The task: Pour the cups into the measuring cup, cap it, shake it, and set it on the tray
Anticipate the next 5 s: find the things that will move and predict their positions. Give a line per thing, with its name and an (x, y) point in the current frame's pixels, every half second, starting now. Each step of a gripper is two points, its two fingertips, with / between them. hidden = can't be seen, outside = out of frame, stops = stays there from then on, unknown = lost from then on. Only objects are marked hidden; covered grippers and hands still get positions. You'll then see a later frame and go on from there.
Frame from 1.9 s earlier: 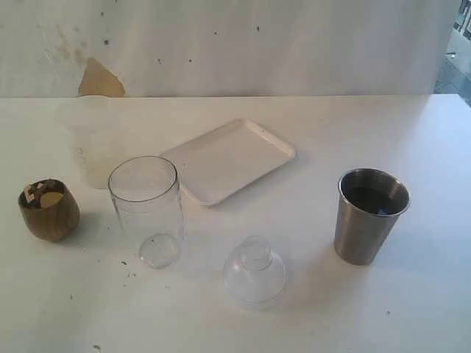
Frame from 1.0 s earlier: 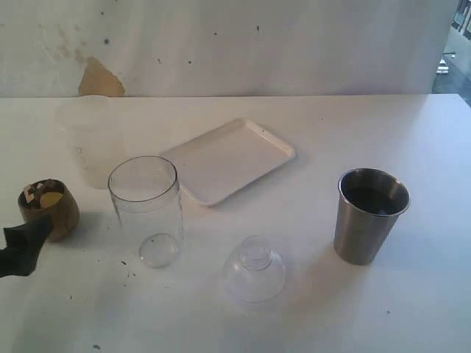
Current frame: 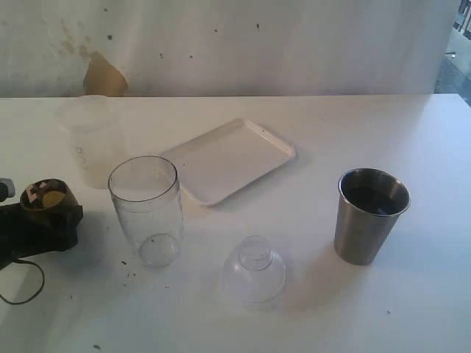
wooden cup: (50, 209) (56, 200) (79, 141) (95, 109) (101, 113) (110, 111) (117, 110) (120, 113) (123, 119) stops
gold coins and brown pieces: (47, 196) (52, 187) (78, 128) (98, 98) (107, 105) (116, 105) (124, 107) (127, 116) (132, 128) (135, 135) (136, 138)
robot's left gripper: (51, 208)/(95, 212) (54, 197)/(98, 204) (75, 122)/(122, 140) (89, 95)/(133, 132) (97, 90)/(131, 142) (107, 76)/(141, 132) (119, 80)/(146, 139) (123, 78)/(143, 139) (130, 88)/(144, 148) (132, 88)/(142, 148) (140, 88)/(137, 144)

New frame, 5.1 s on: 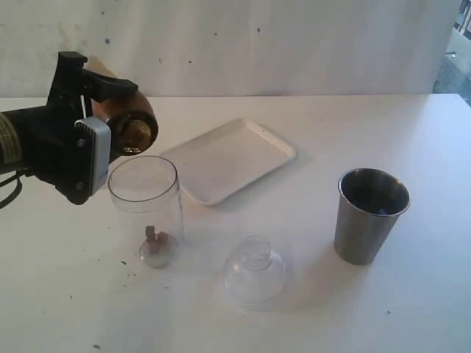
wooden cup: (124, 121) (129, 126) (130, 132) (132, 129) (135, 129) (137, 130) (138, 130) (136, 127) (147, 106) (186, 77) (174, 40)
gold coins and brown pieces: (135, 138) (138, 143) (138, 150) (140, 146) (146, 180) (152, 223) (157, 240) stops
robot's left gripper: (142, 86)/(138, 142) (148, 92)/(139, 146) (152, 101)/(136, 152) (151, 97)/(136, 148) (158, 99)/(139, 147) (168, 101)/(144, 147) (163, 103)/(135, 146) (170, 87)/(138, 128) (174, 88)/(141, 131) outside/(220, 76) (234, 50)/(244, 139)

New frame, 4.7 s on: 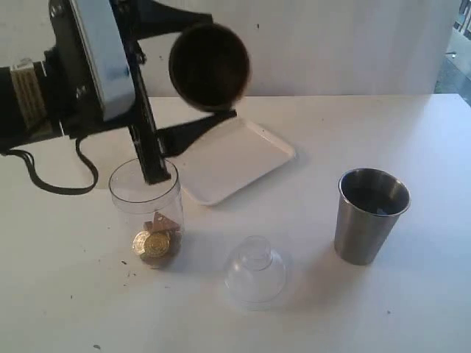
wooden cup: (208, 66) (151, 23) (78, 74) (1, 149) (9, 162) (16, 174) stops
robot's left gripper: (226, 28)/(247, 119) outside/(217, 58) outside/(18, 56) outside/(35, 152) (4, 166)/(48, 160) (2, 173)/(51, 167) outside/(9, 94) outside outside stops

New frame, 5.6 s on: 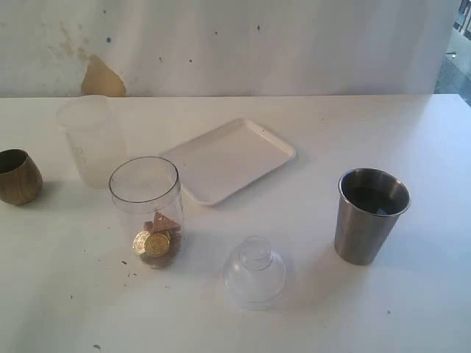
steel cup: (369, 215) (369, 215) (369, 215) (369, 215) (369, 215) (369, 215) (369, 215) (367, 215) (362, 209) (346, 186) (272, 153)
robot's right gripper: outside outside outside outside outside (378, 224)/(447, 203) (334, 236)/(388, 216) (325, 219)/(377, 200) (327, 217)/(370, 201) (312, 194)/(352, 177) (226, 135)/(266, 109)

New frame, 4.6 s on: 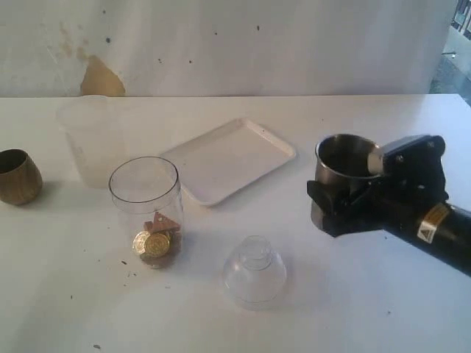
steel cup: (344, 182) (261, 149) (203, 126) (194, 126) (191, 125) (189, 122) (186, 112) (184, 101) stops
robot's right gripper: (305, 181)/(345, 163) (214, 133)/(254, 106) (170, 144)/(205, 111) (172, 149)/(201, 107) (173, 149)/(196, 102) (175, 150)/(192, 99) (171, 136)/(185, 82) (171, 123)/(182, 68) (173, 123)/(179, 67) (176, 123)/(176, 67) (176, 120)/(173, 64)

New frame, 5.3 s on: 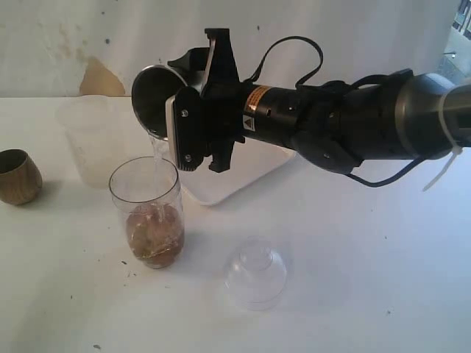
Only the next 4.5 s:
steel cup: (181, 99) (184, 89) (186, 79) (247, 57) (325, 107) (322, 150) (319, 161) (320, 165) stops
robot's right gripper: (176, 120)/(172, 64) (176, 119)/(172, 63) (164, 110)/(189, 60) (217, 60)/(261, 40) (313, 104)/(355, 93) (291, 157)/(325, 141) (289, 164)/(325, 145) (289, 155)/(334, 133) (301, 111)/(353, 93) (312, 82)/(385, 67)

